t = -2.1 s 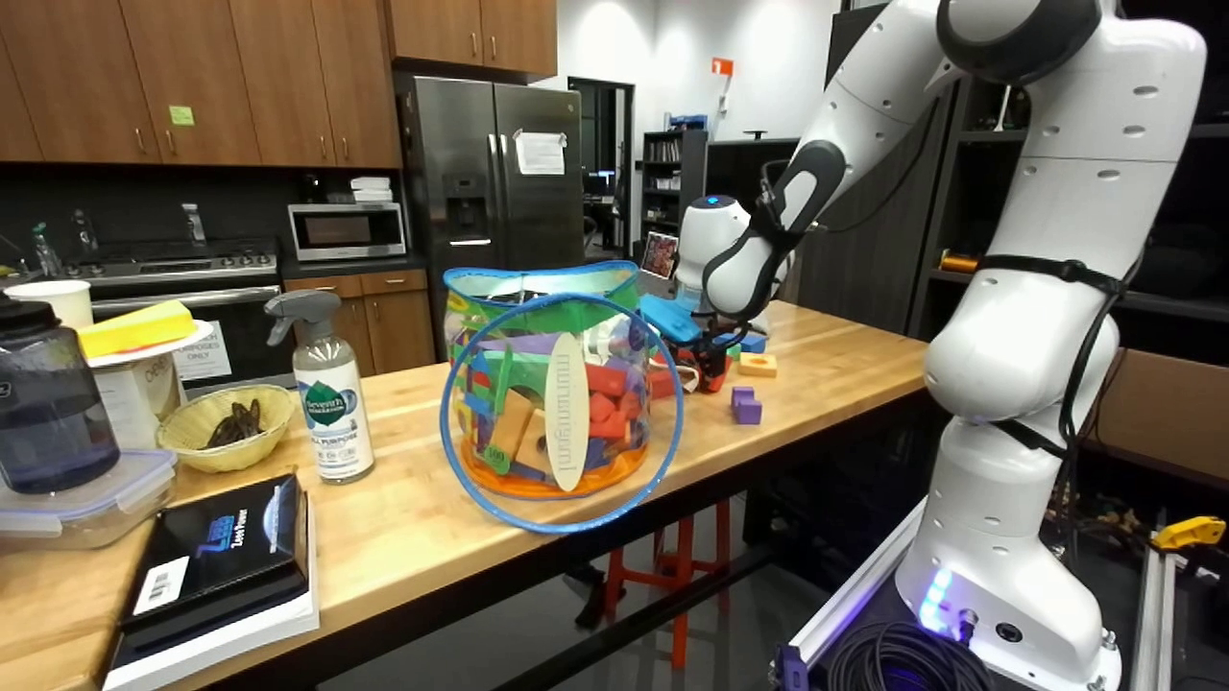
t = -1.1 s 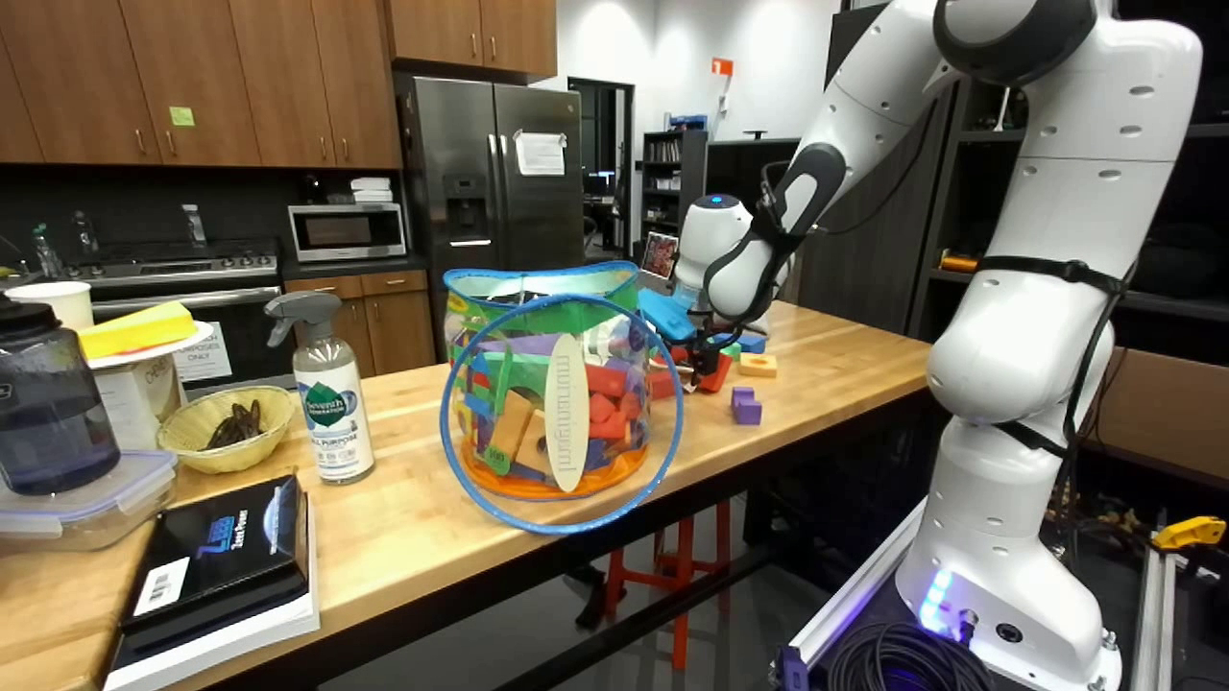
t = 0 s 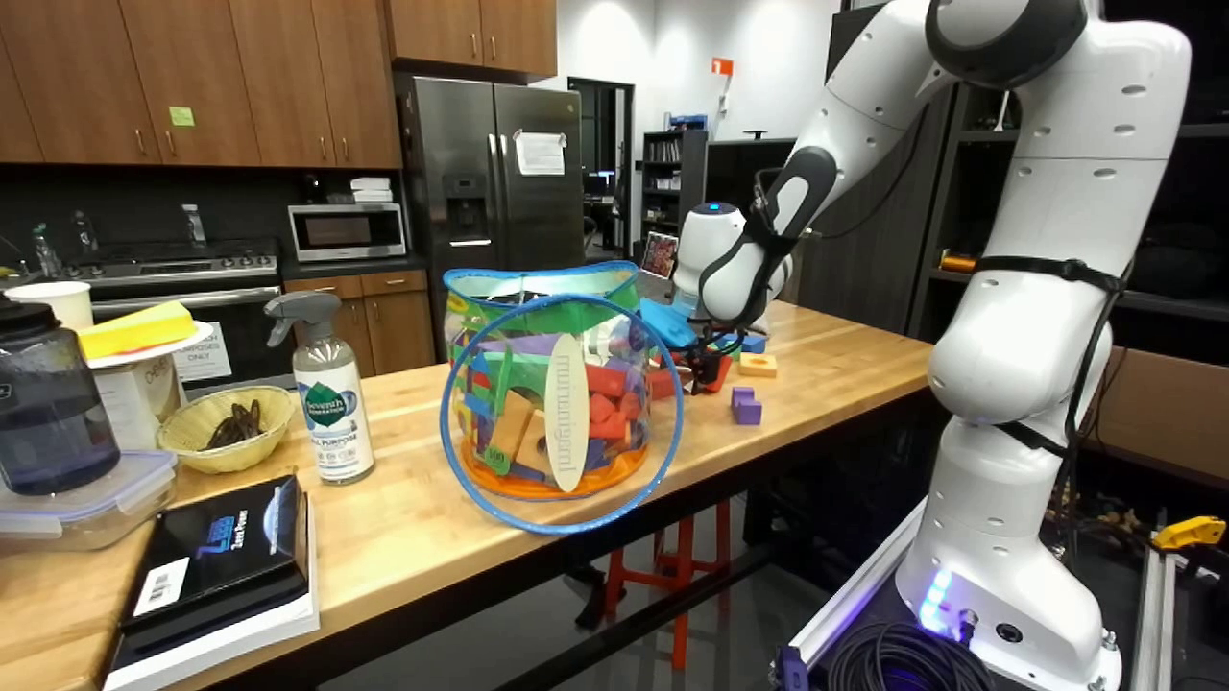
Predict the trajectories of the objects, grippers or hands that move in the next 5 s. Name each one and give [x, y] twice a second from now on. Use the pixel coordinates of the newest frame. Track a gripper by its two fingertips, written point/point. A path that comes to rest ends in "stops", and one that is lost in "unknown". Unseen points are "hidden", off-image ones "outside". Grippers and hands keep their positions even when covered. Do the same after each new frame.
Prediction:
gripper: [694, 393]/[664, 369] [702, 396]/[669, 374] [702, 396]/[669, 374] [702, 396]/[669, 374] [702, 396]/[669, 374] [704, 390]/[672, 367] [680, 399]/[649, 374] [659, 398]/[628, 373] [660, 398]/[633, 385] [660, 393]/[644, 387] [661, 388]/[645, 382]

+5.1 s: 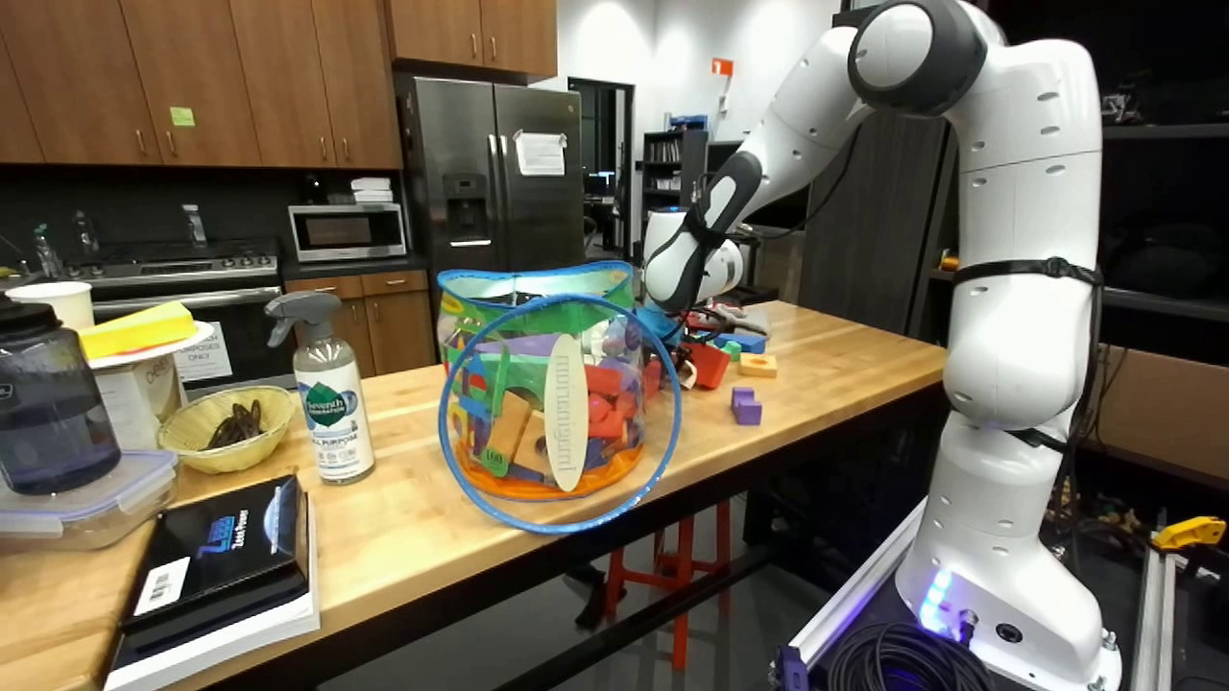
red rectangular block: [651, 378] [649, 355] [646, 333] [641, 310] hidden hidden hidden [615, 212] [594, 223] [573, 234] [559, 259]
white block: [682, 372] [677, 359] [673, 345] [667, 334] stops
gripper: [660, 387]/[644, 381] [657, 375]/[641, 369] [661, 337]/[644, 330] [652, 325]/[637, 317] [637, 302]/[622, 293] [630, 278]/[614, 267] [638, 251]/[621, 241] [639, 210]/[621, 202] [618, 182]/[600, 171] [581, 181]/[560, 169] [576, 264]/[553, 256]

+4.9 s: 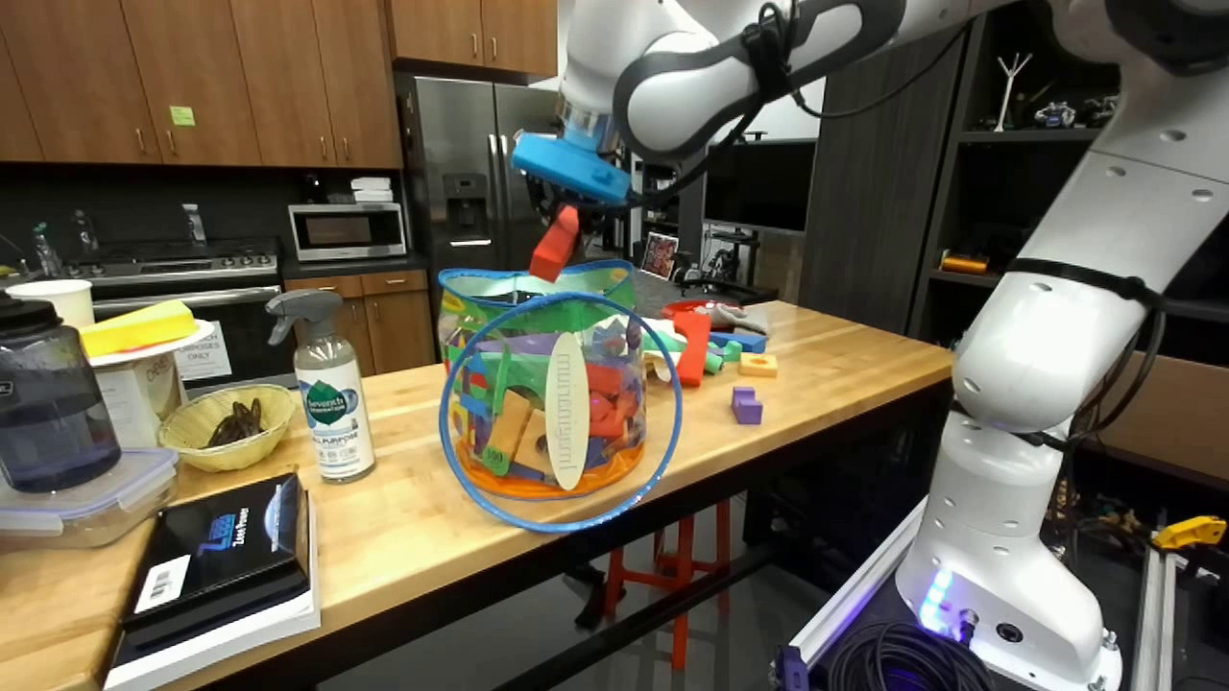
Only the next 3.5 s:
red rectangular block: [555, 244] [582, 338] [584, 351] stops
gripper: [574, 248]/[551, 239] [591, 324]/[564, 317] [596, 322]/[557, 313] [599, 313]/[548, 299] [587, 234]/[538, 207] [623, 198]/[582, 169] [674, 214]/[640, 188] [733, 243]/[702, 219]

